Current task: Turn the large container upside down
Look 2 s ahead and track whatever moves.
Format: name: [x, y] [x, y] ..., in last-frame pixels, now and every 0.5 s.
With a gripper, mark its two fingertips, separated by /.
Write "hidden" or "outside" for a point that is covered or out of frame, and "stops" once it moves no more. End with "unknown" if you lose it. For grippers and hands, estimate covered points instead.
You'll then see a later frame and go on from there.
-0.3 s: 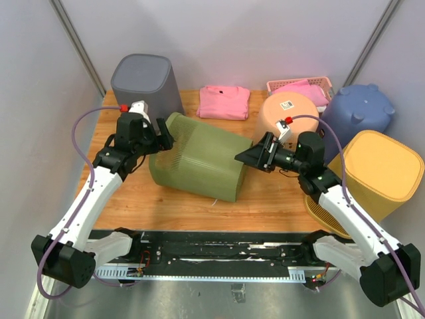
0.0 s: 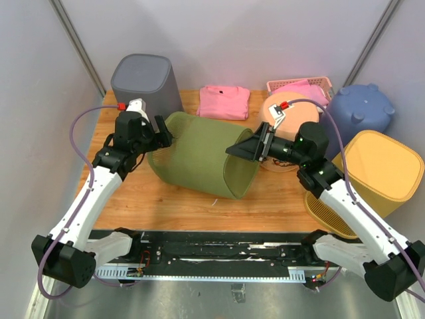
green plastic bin: [203, 155] [213, 159] [219, 157] stops
robot's left gripper: [150, 140]/[172, 136] [158, 137]/[178, 132] [162, 146]/[182, 141] [150, 144]/[172, 142] [142, 154]/[164, 151]
robot's right gripper: [226, 150]/[232, 150] [196, 128]/[205, 124] [191, 121]/[206, 116] [273, 158]/[301, 151] [291, 149]/[322, 150]

